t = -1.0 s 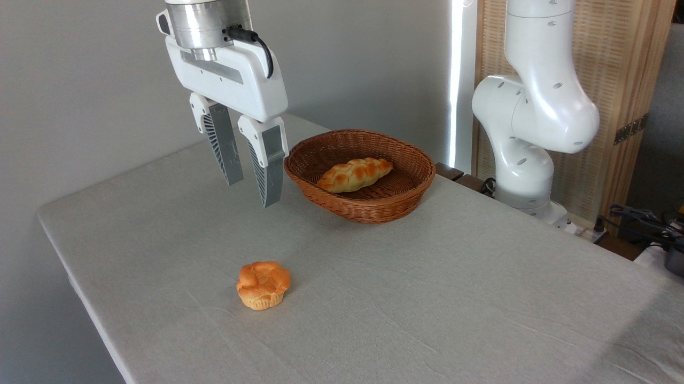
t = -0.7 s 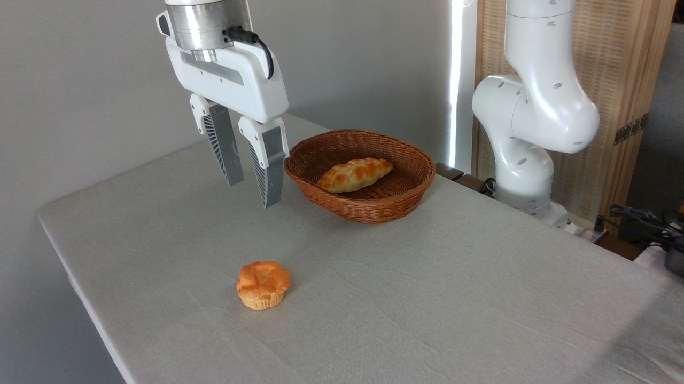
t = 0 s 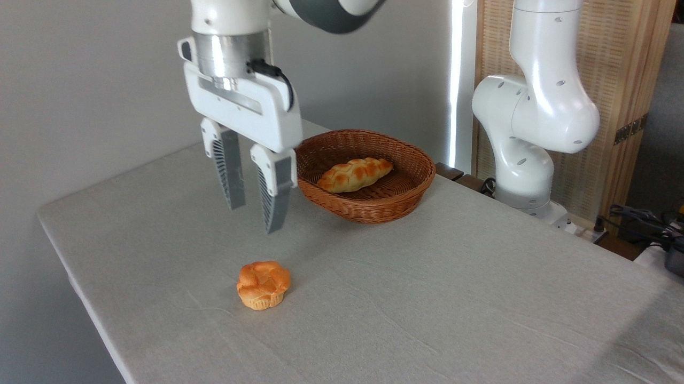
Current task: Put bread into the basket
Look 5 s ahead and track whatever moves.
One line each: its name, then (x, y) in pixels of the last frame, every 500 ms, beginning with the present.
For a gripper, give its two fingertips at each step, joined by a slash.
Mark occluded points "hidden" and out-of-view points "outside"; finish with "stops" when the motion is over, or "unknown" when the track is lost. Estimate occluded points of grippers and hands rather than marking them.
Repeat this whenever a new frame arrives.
orange muffin: (263, 285) (263, 285) (263, 285) (275, 255) (286, 225) (298, 195) (339, 174) (368, 166) (373, 178) (378, 189) (378, 189)
robot gripper: (238, 207)/(275, 231) (255, 242)/(287, 268) (255, 267)/(284, 292) (266, 239)/(291, 259) (277, 211)/(297, 225) (287, 183)/(303, 192) (328, 164)/(344, 171) (357, 159)/(370, 164) (362, 169)/(376, 175) (355, 163)/(367, 173) (282, 147)/(310, 169)

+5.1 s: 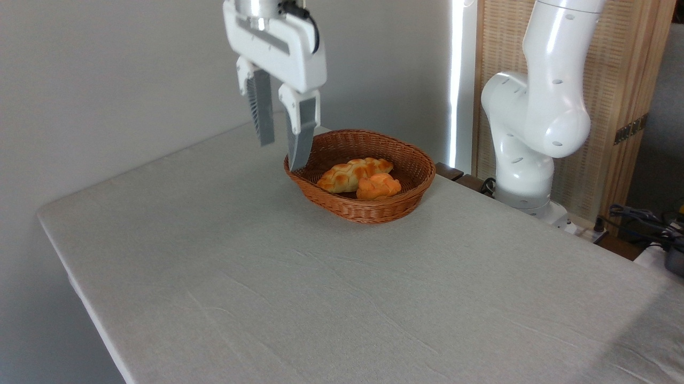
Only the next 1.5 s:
robot gripper: (267, 144)/(298, 169) (252, 156)/(284, 180) (239, 166)/(273, 188) (238, 163)/(273, 185)

